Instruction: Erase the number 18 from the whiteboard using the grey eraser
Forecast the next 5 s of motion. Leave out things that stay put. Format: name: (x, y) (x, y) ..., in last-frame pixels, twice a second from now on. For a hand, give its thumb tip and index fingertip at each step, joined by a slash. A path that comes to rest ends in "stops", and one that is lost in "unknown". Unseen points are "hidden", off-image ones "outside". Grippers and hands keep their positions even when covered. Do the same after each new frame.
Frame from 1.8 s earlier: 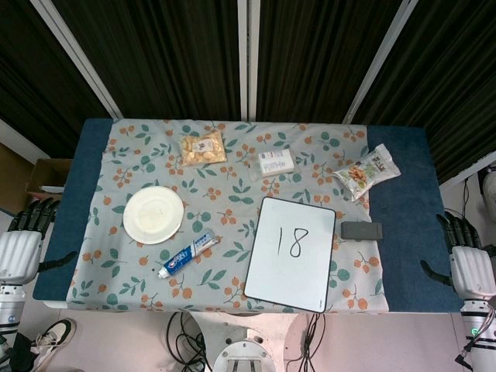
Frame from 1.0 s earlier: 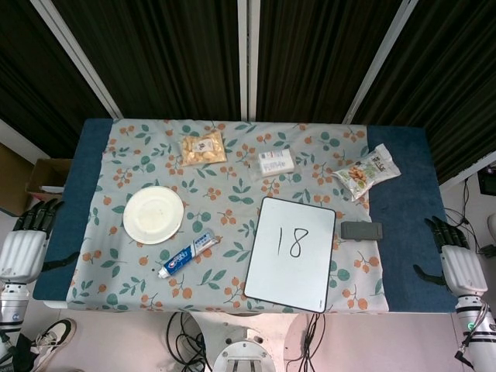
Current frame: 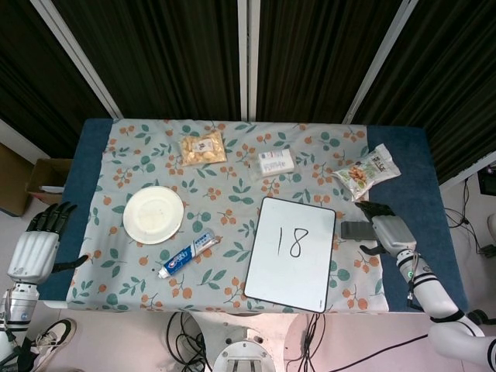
grey eraser: (362, 230) (362, 230) (362, 230) (362, 230) (362, 230) (362, 229) (361, 228) (351, 219) (310, 230) (290, 247) (284, 258)
left robot hand: (88, 257)/(76, 205) (87, 257)/(77, 205) (86, 258)/(77, 206) (84, 259)/(77, 207) (84, 259)/(76, 207) (83, 260)/(77, 208) (83, 260)/(78, 208) (82, 260)/(78, 208) (75, 261)/(68, 210) (72, 263)/(64, 211) (70, 263)/(62, 211)
right robot hand: (360, 246)/(355, 203) (358, 244)/(353, 208) (357, 242)/(351, 213) (357, 242)/(352, 216) (356, 240)/(353, 219) (356, 238)/(353, 219) (355, 236)/(353, 217) (346, 229)/(342, 208) (308, 240)/(299, 220) (288, 258)/(277, 239) (282, 269)/(269, 250)

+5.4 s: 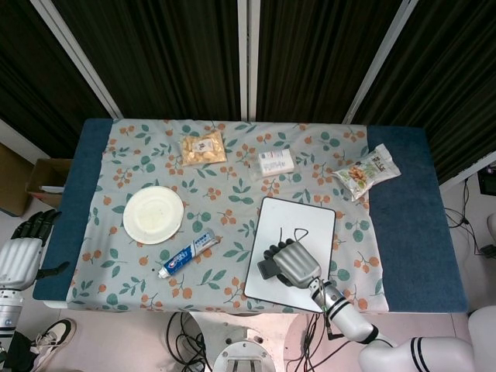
grey eraser: (280, 264) (281, 262) (288, 244) (295, 225) (298, 231) (298, 255) (298, 259) (294, 245) (293, 245) (296, 263) (294, 260)
right robot hand: (278, 275)/(265, 257) (279, 272)/(267, 254) (286, 254)/(275, 235) (292, 234)/(282, 215) (295, 241)/(285, 222) (295, 266)/(284, 247) (295, 271)/(283, 251) (291, 255)/(281, 236) (289, 255)/(279, 236) (292, 273)/(281, 254) (291, 271)/(280, 252)

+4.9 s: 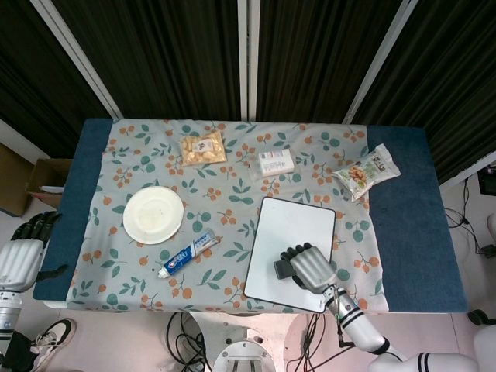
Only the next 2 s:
grey eraser: (296, 266) (289, 245) (307, 223) (344, 248) (356, 254)
right robot hand: (293, 277)/(281, 257) (286, 256)/(275, 237) (302, 233)/(295, 213) (339, 259)/(332, 237) (352, 264)/(344, 244)

